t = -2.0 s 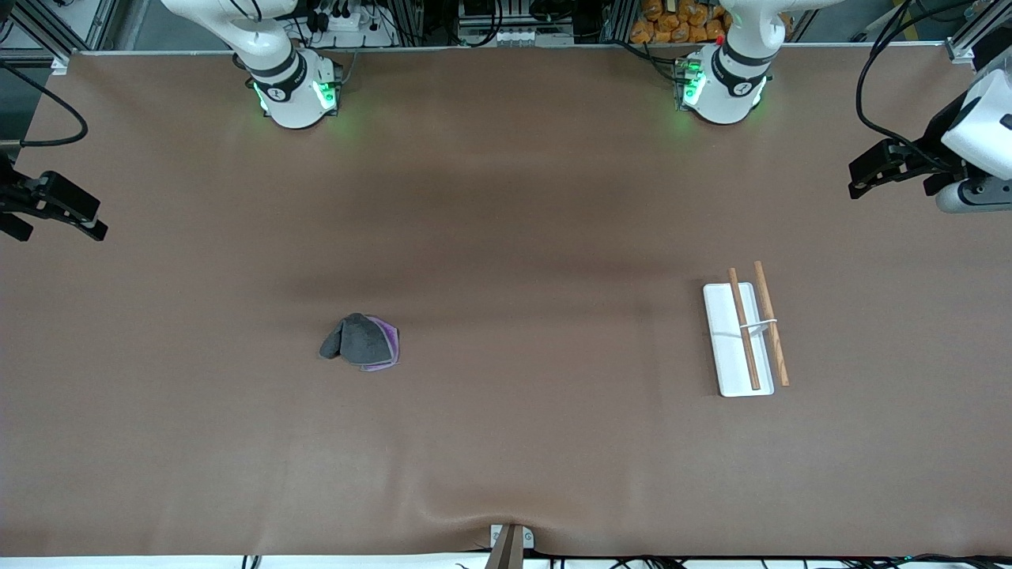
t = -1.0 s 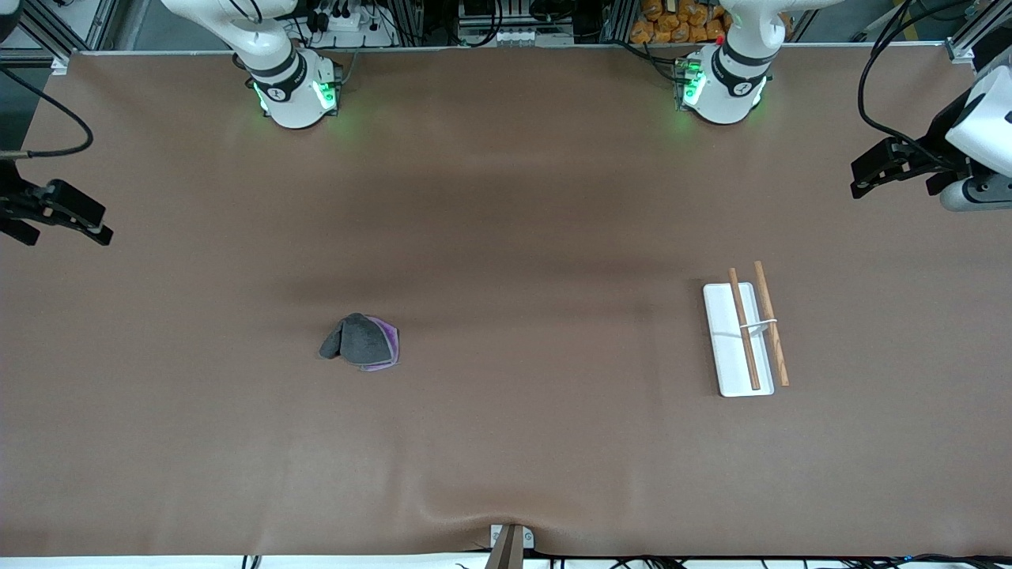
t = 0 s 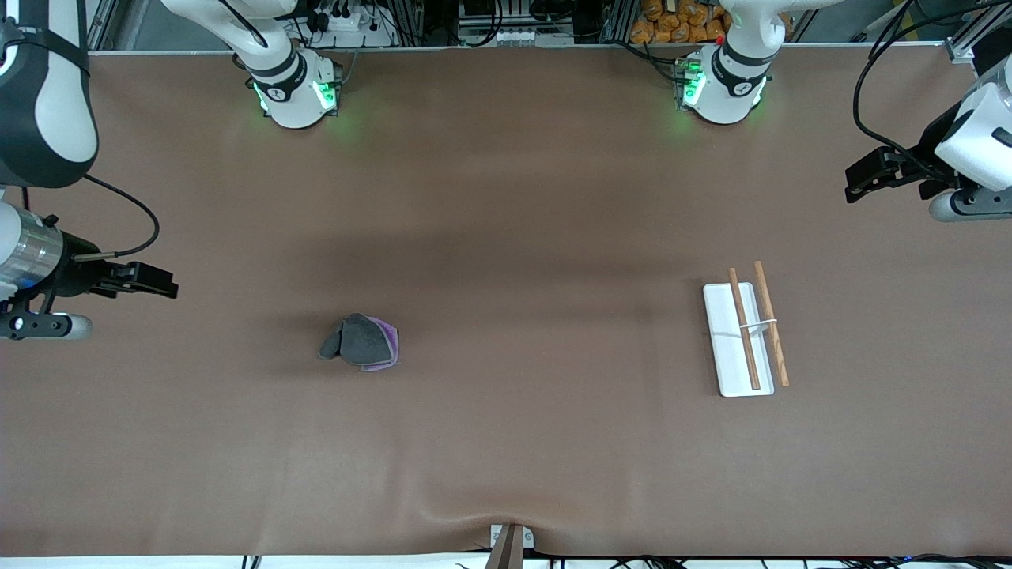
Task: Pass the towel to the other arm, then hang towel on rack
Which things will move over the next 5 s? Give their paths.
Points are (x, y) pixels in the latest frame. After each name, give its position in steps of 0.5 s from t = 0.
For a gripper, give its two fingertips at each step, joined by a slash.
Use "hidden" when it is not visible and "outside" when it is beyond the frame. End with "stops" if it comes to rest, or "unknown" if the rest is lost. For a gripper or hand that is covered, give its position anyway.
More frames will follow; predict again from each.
robot's right gripper: (118, 292)/(173, 292) (145, 306)/(194, 307) (184, 321)/(228, 327) (234, 330)/(267, 347) (274, 327)/(299, 350) (311, 320)/(330, 340) (327, 331)/(341, 348) (326, 333)/(336, 346) (330, 336)/(334, 342) stops

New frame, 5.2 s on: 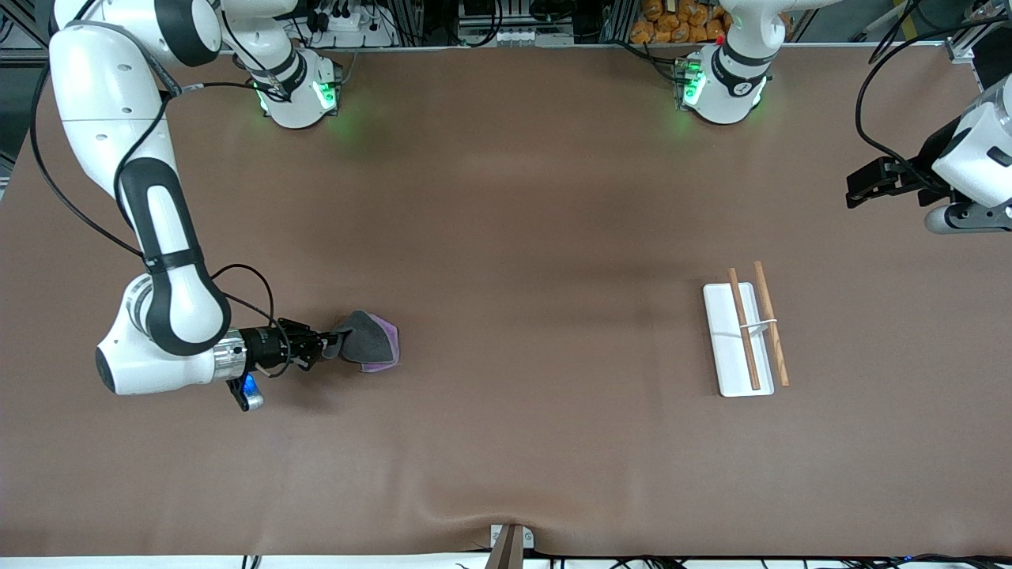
grey and purple towel: (365, 340) (374, 341) (387, 343) (397, 346) (407, 345) (430, 341) (477, 339) (526, 339) (572, 342) (587, 336) (586, 337)
robot's left gripper: (851, 202)/(917, 200) (845, 201)/(909, 200) (844, 201)/(909, 200) (836, 196)/(899, 196) (821, 194)/(880, 195) (813, 200)/(871, 201) (786, 207)/(839, 201) (741, 245)/(789, 231) (706, 298)/(741, 278) (685, 333)/(710, 309) (660, 353)/(682, 327)
robot's right gripper: (335, 336)/(335, 337) (347, 336)/(347, 337) (363, 337)/(364, 337) (373, 335)/(373, 336) (379, 335)/(379, 336) (411, 328)/(411, 328) (455, 315)/(455, 316) (513, 320)/(513, 320) (562, 320)/(562, 321) (583, 316)/(583, 317) (582, 319)/(581, 320)

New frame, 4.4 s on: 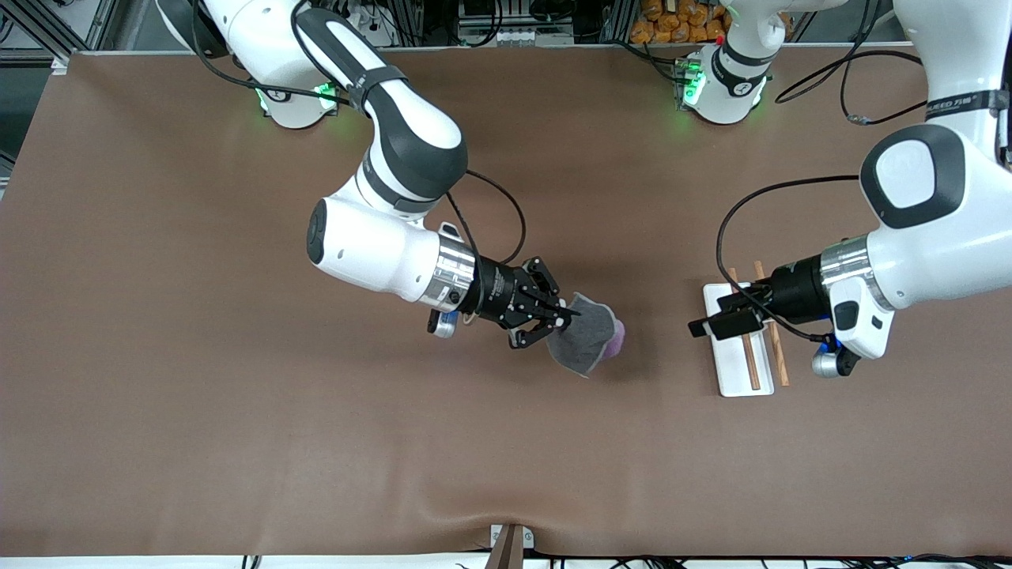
grey and purple towel: (587, 335) (586, 337) (586, 338) (585, 340) (584, 340) (584, 341) (584, 342) (585, 344) (588, 346) (637, 336) (687, 326)
robot's left gripper: (692, 329)/(718, 305) (667, 344)/(691, 318) (637, 360)/(659, 338) (613, 363)/(631, 342) (612, 363)/(626, 346) (611, 361)/(621, 348) (605, 358)/(613, 347) (609, 354)/(609, 353) (623, 355)/(624, 355) (660, 341)/(661, 341) (695, 323)/(696, 323)
robot's right gripper: (576, 318)/(576, 319) (582, 318)/(582, 319) (580, 321)/(580, 321) (580, 321)/(580, 322) (579, 321)/(579, 322) (578, 322)/(578, 323) (578, 322)/(578, 323) (578, 323)/(577, 324) (576, 323)/(575, 327) (566, 293)/(559, 340) (531, 288)/(523, 349)

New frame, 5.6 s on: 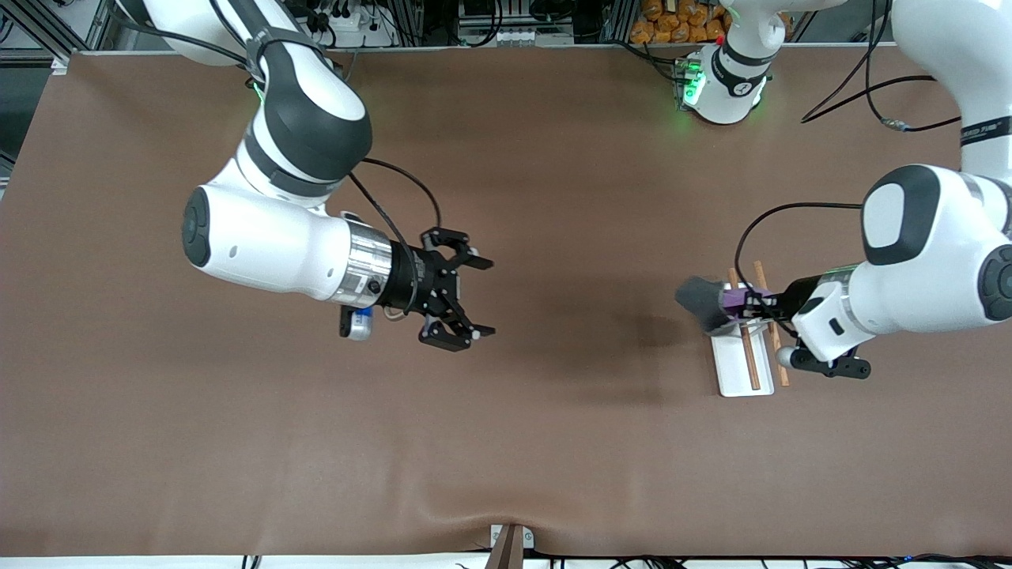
grey and purple towel: (710, 302) (734, 306) (727, 302) (725, 300) (739, 303) (753, 307) (753, 310) (754, 314) stops
robot's left gripper: (739, 312)/(741, 313) (761, 304)/(762, 305) (759, 296)/(760, 297) (740, 289)/(741, 290) (731, 297)/(732, 298) (787, 307)/(788, 308) (812, 312)/(812, 313) (789, 317)/(790, 318) (786, 319)/(787, 320) (775, 315)/(794, 339) (778, 302)/(814, 337)
robot's right gripper: (492, 269)/(493, 330) (438, 248)/(459, 299) (344, 237)/(379, 278) (259, 250)/(301, 281) (138, 272)/(184, 285) (87, 267)/(139, 273) (81, 228)/(139, 230) stops

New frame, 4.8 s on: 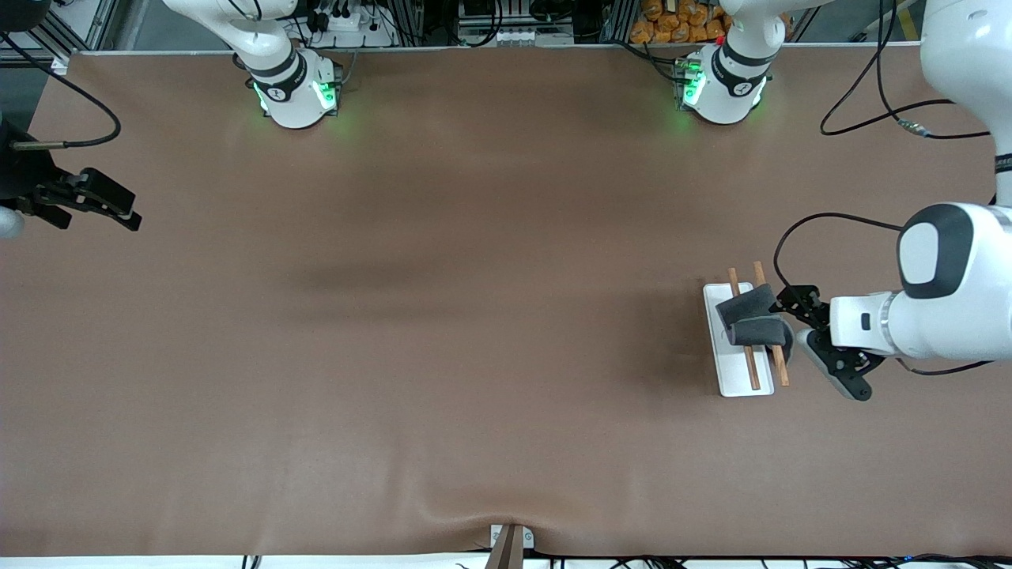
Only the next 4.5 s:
robot's left gripper: (773, 309)/(805, 346) (781, 282)/(826, 312) (803, 255)/(859, 267) (851, 222)/(911, 224) (841, 206)/(904, 207) (833, 190)/(896, 191) (849, 169)/(916, 166) (862, 169)/(928, 165) (870, 170)/(937, 165) (869, 174)/(936, 169)

